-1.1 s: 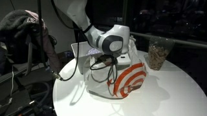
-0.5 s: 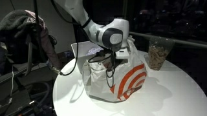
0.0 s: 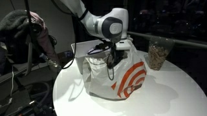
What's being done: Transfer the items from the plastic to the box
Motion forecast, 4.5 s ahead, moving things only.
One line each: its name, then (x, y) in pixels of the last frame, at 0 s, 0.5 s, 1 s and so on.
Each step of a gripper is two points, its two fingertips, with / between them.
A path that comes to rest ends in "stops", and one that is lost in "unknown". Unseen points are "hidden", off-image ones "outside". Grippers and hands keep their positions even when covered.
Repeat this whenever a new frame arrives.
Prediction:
black bowl: hidden (115, 60) (112, 50) (108, 39) (104, 32) (98, 34) (92, 36) (92, 41) (92, 46) (91, 50)
pink cloth: hidden hidden hidden hidden (103, 48) (97, 47) (92, 48) (90, 51) (89, 55) (87, 57)
gripper: (116, 74)/(117, 73) (120, 60)/(121, 59) (119, 47)/(119, 45) (107, 35)/(107, 33) (101, 24)/(101, 23) (92, 20)/(91, 20) (89, 35)/(88, 34) (91, 37)/(88, 35) (95, 34)/(91, 32) (99, 35)/(97, 33)

